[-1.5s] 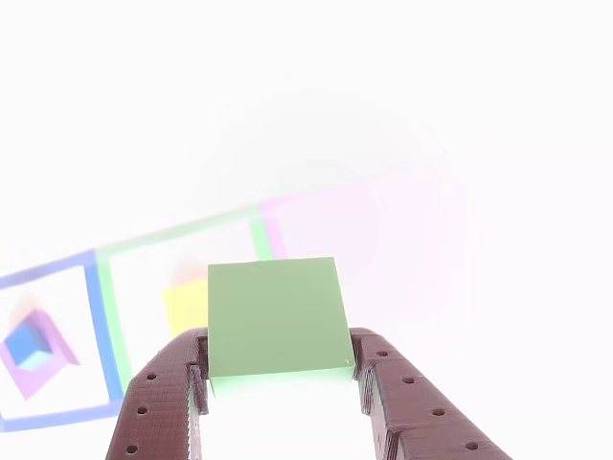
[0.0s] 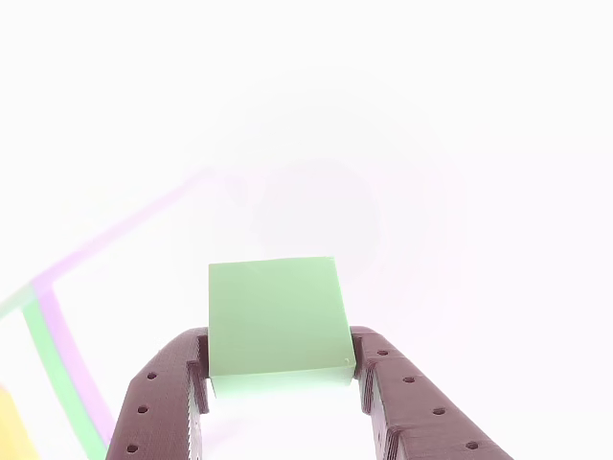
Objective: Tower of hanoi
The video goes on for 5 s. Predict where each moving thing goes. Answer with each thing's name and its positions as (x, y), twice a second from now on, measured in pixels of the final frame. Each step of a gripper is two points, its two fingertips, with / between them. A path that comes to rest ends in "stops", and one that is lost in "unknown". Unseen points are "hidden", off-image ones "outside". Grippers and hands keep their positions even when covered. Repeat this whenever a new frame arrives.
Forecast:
green cube: (279, 329) (279, 330) (279, 332) (277, 336) (270, 348) (263, 361) (269, 387) (387, 261) (478, 260) (556, 301) hidden
blue cube: hidden hidden hidden hidden hidden hidden hidden (6, 307) (78, 278) (168, 242) (184, 293)
orange cube: (6, 431) hidden hidden hidden hidden hidden (6, 449) (161, 305) (280, 272) (381, 278) (456, 352)
robot gripper: (203, 333)/(355, 333) (203, 333)/(355, 332) (203, 332)/(355, 332) (198, 332)/(355, 332) (175, 333)/(353, 332) (152, 334)/(352, 332) (153, 334)/(351, 332) (271, 336)/(351, 333) (245, 336)/(351, 333) (177, 336)/(351, 333) (113, 340)/(351, 332)

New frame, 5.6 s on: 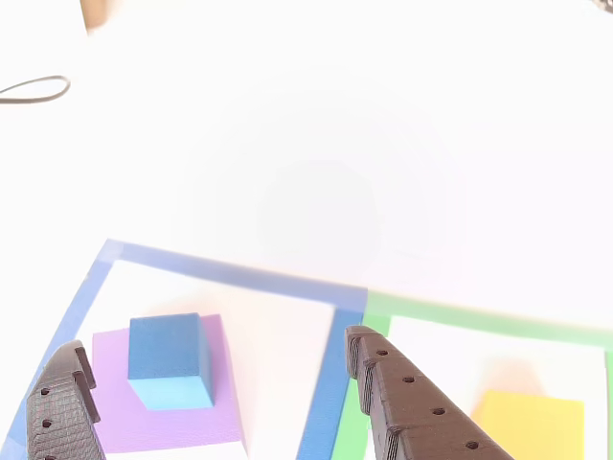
green cube: hidden hidden hidden hidden hidden hidden hidden hidden hidden (533, 343) (451, 300)
blue cube: (170, 361) (216, 388) (268, 403) (268, 385) (268, 367) (274, 354) (299, 351) stops
orange cube: (527, 437) (582, 450) (606, 453) (604, 450) (603, 446) (603, 442) (603, 442) (576, 446) (508, 457) (385, 326) (296, 310)
robot gripper: (78, 345)/(351, 332) (78, 345)/(351, 332) (78, 345)/(351, 332) (78, 345)/(351, 332) (90, 343)/(351, 332) (161, 335)/(352, 332) (243, 333)/(353, 332) stops

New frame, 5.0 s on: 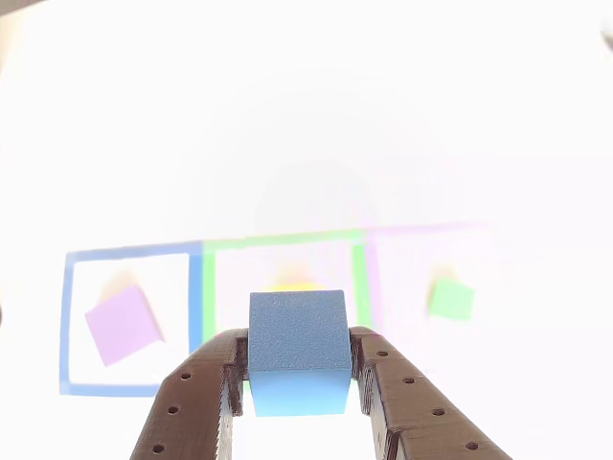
green cube: (451, 300) (325, 264) (235, 269) (205, 308) (215, 359) (240, 382) (266, 405) (272, 407) (285, 400) (302, 390) (317, 325)
blue cube: (299, 352) (299, 352) (299, 352) (299, 352) (299, 352) (299, 352) (299, 352) (299, 352) (298, 355) (299, 356) (315, 303)
orange cube: (296, 310) (169, 315) (88, 352) (36, 405) (8, 437) hidden hidden hidden hidden (16, 442) (76, 382)
robot gripper: (243, 333)/(353, 333) (243, 333)/(353, 333) (243, 333)/(353, 333) (243, 333)/(353, 332) (243, 333)/(353, 332) (243, 333)/(353, 332) (243, 333)/(353, 332) (243, 333)/(353, 332) (240, 332)/(353, 332) (232, 332)/(351, 332) (258, 334)/(351, 332)

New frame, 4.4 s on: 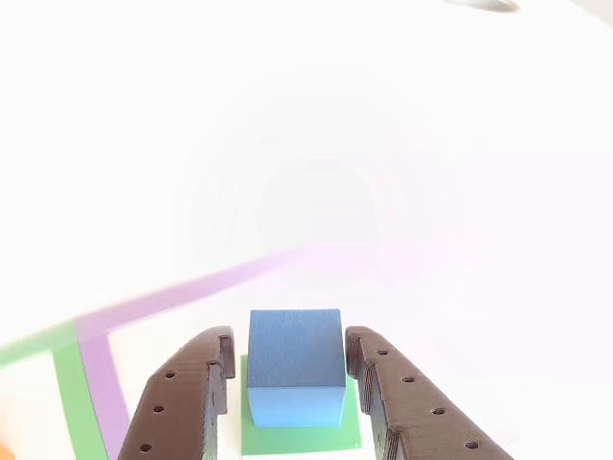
green cube: (299, 402) (314, 338) (328, 273) (416, 217) (475, 242) (520, 283) (540, 305) (554, 329) (567, 330) (579, 322) (592, 322)
blue cube: (296, 367) (312, 314) (328, 261) (420, 209) (484, 229) (537, 263) (560, 275) (577, 292) (590, 287) (598, 273) (606, 272)
orange cube: (4, 454) (64, 394) (124, 333) (246, 236) (270, 255) (261, 303) (233, 337) (209, 368) (193, 376) (185, 376) (202, 377)
robot gripper: (227, 332)/(351, 332) (253, 333)/(351, 332) (278, 335)/(351, 332) (297, 337)/(351, 333) (185, 342)/(351, 333) (56, 349)/(351, 332) (49, 351)/(351, 331) stops

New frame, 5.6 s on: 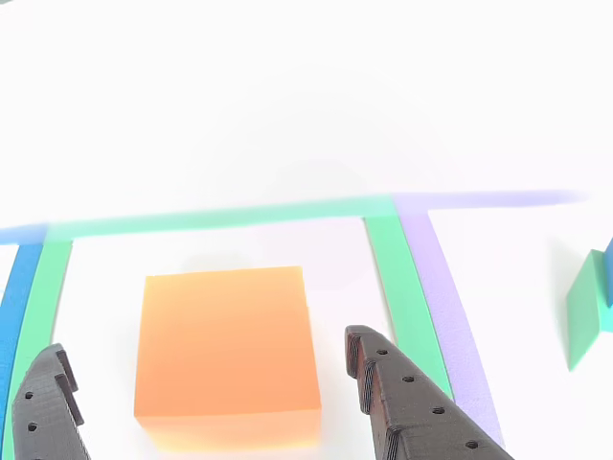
green cube: (598, 310) (602, 303) (604, 317) (588, 359) (551, 406) (571, 385) (592, 392) (611, 447) hidden hidden hidden
blue cube: (611, 273) hidden hidden hidden (571, 398) (585, 383) (603, 387) hidden hidden hidden hidden
orange cube: (227, 358) (247, 346) (262, 340) stops
robot gripper: (58, 348)/(351, 331) (137, 336)/(351, 331) (165, 333)/(355, 331) stops

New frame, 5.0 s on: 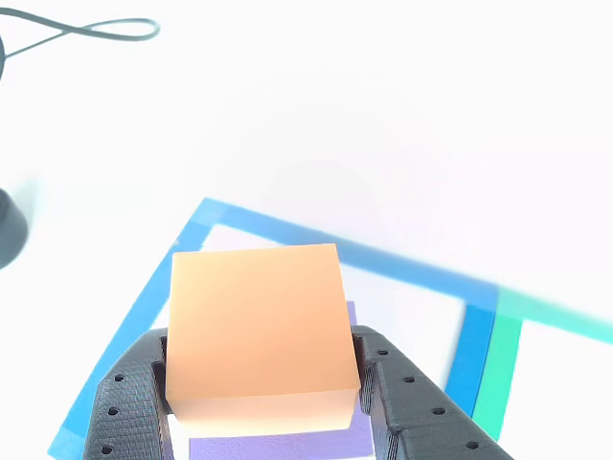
green cube: hidden hidden hidden hidden hidden hidden (309, 247) (233, 290) (253, 336) (283, 347) (288, 360)
blue cube: hidden hidden hidden hidden hidden hidden (308, 234) (227, 273) (247, 309) (278, 313) (283, 324)
orange cube: (262, 340) (262, 340) (246, 385) (230, 429) (150, 388) (70, 347) (22, 322) hidden hidden hidden hidden
robot gripper: (165, 333)/(355, 331) (165, 333)/(355, 331) (139, 336)/(353, 331) (114, 339)/(351, 332) (185, 339)/(351, 332) (257, 338)/(351, 333) (255, 337)/(351, 333) (145, 335)/(351, 332) (142, 335)/(351, 332) (142, 335)/(351, 332) (155, 334)/(351, 332)

